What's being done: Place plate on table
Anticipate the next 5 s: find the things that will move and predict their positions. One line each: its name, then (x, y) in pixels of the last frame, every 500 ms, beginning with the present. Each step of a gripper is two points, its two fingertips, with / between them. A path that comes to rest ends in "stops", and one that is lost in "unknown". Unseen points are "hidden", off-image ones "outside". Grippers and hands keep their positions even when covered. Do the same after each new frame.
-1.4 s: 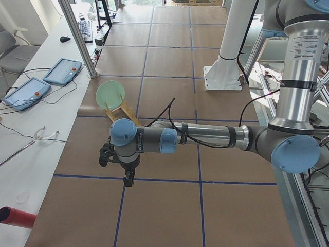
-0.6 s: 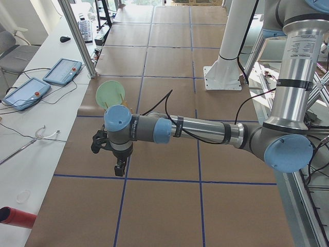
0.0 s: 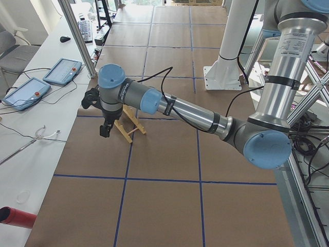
black robot gripper: (104, 137)/(105, 134) (104, 122)/(106, 118) (104, 107)/(106, 103) (105, 91)/(106, 88) (106, 91)/(108, 88) (108, 93)/(109, 89) (107, 93)/(108, 90) (107, 93)/(108, 91) (107, 94)/(108, 92) (108, 94)/(109, 92) (110, 95)/(111, 93)

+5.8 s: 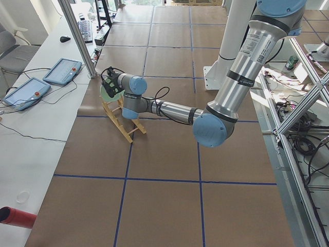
pale green plate: (113, 89) (112, 82) (113, 73) (119, 60) (128, 58) (137, 59) (145, 66) (153, 76) (160, 86) (159, 94) (159, 94)
black robot gripper: (112, 97)/(113, 95) (109, 91)/(110, 89) (109, 79)/(110, 77) (115, 55)/(116, 53) (126, 49)/(127, 48) (139, 48)/(140, 47) (148, 55)/(149, 54) (156, 66)/(157, 65) (163, 75)/(164, 75) (163, 77)/(164, 77) (153, 73)/(155, 72)

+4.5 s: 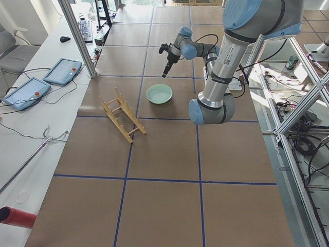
black robot gripper: (163, 77)/(164, 77) (154, 73)/(155, 72) (144, 69)/(145, 68) (129, 94)/(130, 91) (117, 123)/(118, 119) (122, 142)/(123, 139) (128, 162)/(129, 159) (133, 181)/(134, 178) stops

